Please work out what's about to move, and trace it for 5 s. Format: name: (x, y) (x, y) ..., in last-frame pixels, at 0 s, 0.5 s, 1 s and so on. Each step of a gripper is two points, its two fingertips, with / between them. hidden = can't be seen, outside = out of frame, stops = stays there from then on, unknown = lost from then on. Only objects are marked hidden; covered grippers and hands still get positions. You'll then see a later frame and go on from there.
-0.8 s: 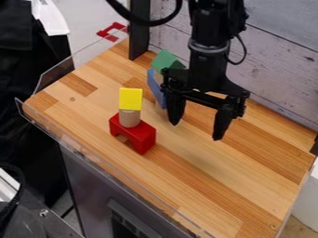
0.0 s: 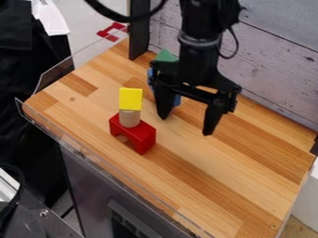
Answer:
yellow cube: (131, 99) (131, 99) (131, 99) (131, 99) (131, 99) (131, 99) (129, 97) (128, 95) (126, 93) (153, 93) (198, 94)
black robot gripper: (163, 118)/(207, 134) (134, 98)/(181, 111) (121, 89)/(169, 95) (118, 88)/(165, 89) (112, 87)/(159, 88) (111, 94)/(158, 96) (112, 99)/(154, 100) (111, 101)/(148, 101) (111, 103)/(143, 103) (135, 104)/(168, 107) (177, 105)/(214, 114)

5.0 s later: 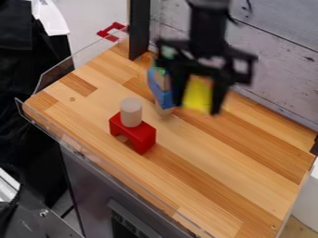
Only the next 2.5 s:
yellow cube: (198, 94) (226, 141) (221, 170) (224, 173) stops
black robot gripper: (177, 105)/(214, 114) (208, 148)/(240, 159) (203, 177)/(233, 188) (205, 177)/(241, 189) (200, 145)/(244, 159) (195, 102)/(244, 119)

